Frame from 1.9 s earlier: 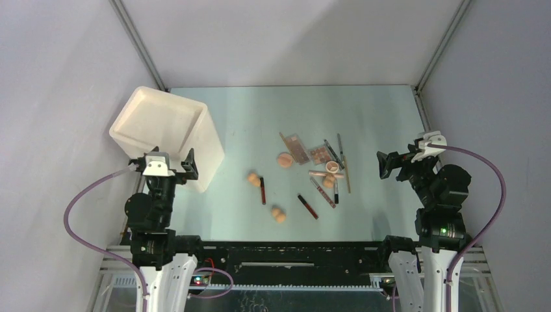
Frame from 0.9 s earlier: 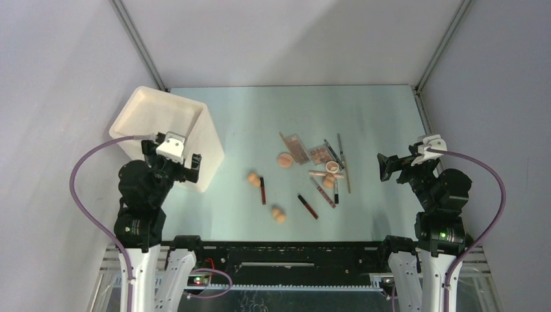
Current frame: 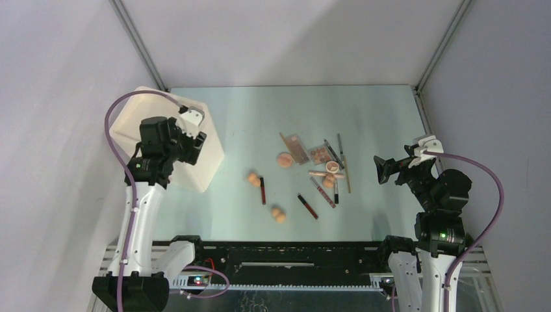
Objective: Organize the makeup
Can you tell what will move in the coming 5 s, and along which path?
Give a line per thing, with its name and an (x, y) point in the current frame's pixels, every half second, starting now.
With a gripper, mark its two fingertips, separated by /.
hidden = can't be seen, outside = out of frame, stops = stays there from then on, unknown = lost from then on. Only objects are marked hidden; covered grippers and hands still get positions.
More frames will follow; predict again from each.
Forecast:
white drawer organizer: (167, 138) (173, 135) (202, 116) (216, 104) (217, 104) stops
robot's left gripper: (183, 140)/(199, 148) (202, 132)/(206, 134) (234, 106)/(239, 107) (252, 89)/(256, 89) (251, 93)/(255, 93) (255, 90)/(261, 90) (230, 86)/(255, 91) (221, 149)/(244, 154) (220, 153)/(243, 152) (215, 159)/(237, 154) (220, 152)/(237, 147)
robot's right gripper: (376, 155)/(404, 146) (374, 157)/(402, 147) (371, 158)/(397, 147) stops

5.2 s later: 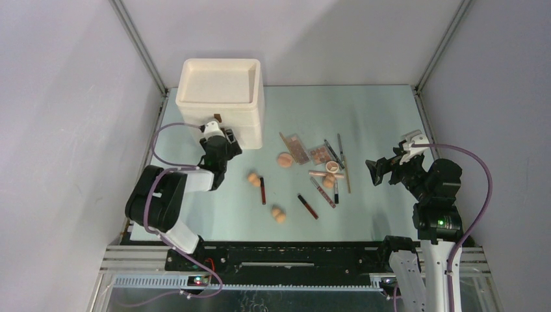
robot's left gripper: (220, 146)/(236, 141) (223, 148)/(234, 143) (227, 145)/(233, 143) (225, 147)/(232, 144) (218, 145)/(224, 139) (226, 145)/(234, 139) (231, 143)/(236, 139) (230, 142)/(232, 141) (230, 142)/(230, 142) (233, 155)/(233, 155) (237, 167)/(239, 167)

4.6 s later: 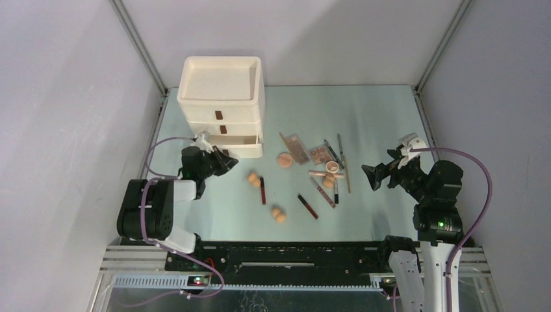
robot's left gripper: (237, 160)/(237, 160) (234, 164)/(239, 163) (228, 140)/(242, 149) (240, 152)/(243, 171) (241, 145)/(241, 161) (240, 148)/(239, 153) (239, 161)/(238, 166) (239, 164)/(238, 174) (239, 159)/(239, 180) (251, 171)/(251, 195) (254, 187)/(246, 206)
robot's right gripper: (363, 165)/(387, 150) (364, 165)/(388, 150) (363, 165)/(387, 151) (363, 165)/(387, 151) (363, 166)/(387, 151) (363, 167)/(386, 152) (362, 167)/(385, 152) (361, 168)/(385, 152) (361, 169)/(384, 153) (360, 166)/(383, 151) (343, 169)/(360, 152)

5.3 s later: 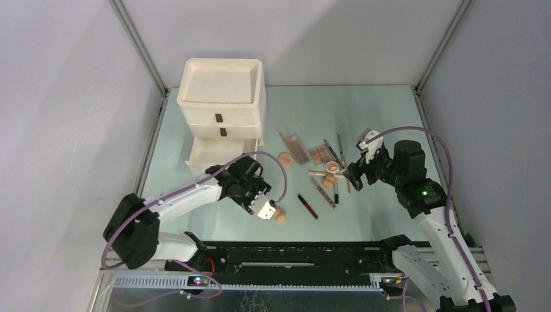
robot's left gripper: (257, 183)/(247, 197) (259, 182)/(249, 192) (258, 180)/(251, 187) (257, 183)/(254, 185) (245, 188)/(244, 190) (245, 163)/(244, 167) (244, 150)/(243, 161) (246, 140)/(247, 161) (274, 195)/(263, 215) (285, 205)/(272, 221) (280, 211)/(276, 217)

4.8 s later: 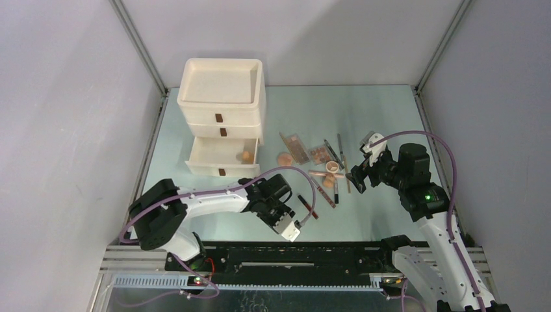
peach makeup sponge: (329, 181) (329, 181) (329, 181) (329, 181) (329, 181) (329, 181) hidden (320, 170) (291, 159) (279, 165) (277, 165)
robot's left gripper: (281, 213)/(275, 220) (275, 194)/(272, 202) (235, 161)/(237, 171) (229, 148)/(232, 162) (225, 134)/(235, 157) (227, 142)/(239, 165) (227, 141)/(240, 165) (236, 145)/(249, 169) (270, 149)/(275, 177) (281, 149)/(285, 173) (281, 157)/(283, 166)
robot's right gripper: (347, 174)/(364, 156) (347, 174)/(364, 156) (346, 175)/(363, 156) (346, 175)/(363, 156) (338, 180)/(353, 162) (326, 184)/(335, 170) (326, 186)/(330, 178) (322, 170)/(323, 169) (292, 156)/(293, 155) (280, 165)/(280, 164) (281, 164)/(281, 163)

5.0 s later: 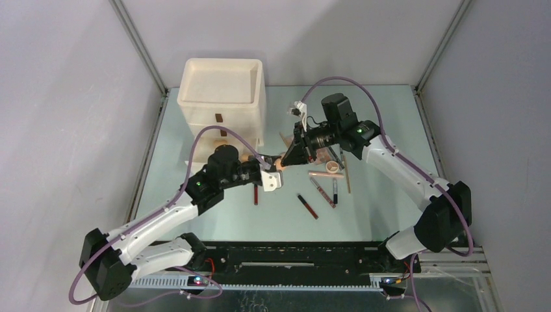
robot's left gripper: (281, 158)/(282, 165) (252, 148)/(253, 152) (223, 150)/(224, 162) (226, 139)/(231, 164) (272, 148)/(275, 174) (286, 144)/(293, 165) (285, 153)/(292, 169) (285, 159)/(288, 167) (282, 166)/(282, 167) (257, 161)/(257, 162) (238, 150)/(240, 155)
robot's right gripper: (281, 164)/(281, 162) (296, 158)/(300, 146) (307, 168)/(311, 157) (311, 169)/(316, 157) (324, 157)/(331, 146) (329, 154)/(337, 144) (331, 152)/(340, 142) stops

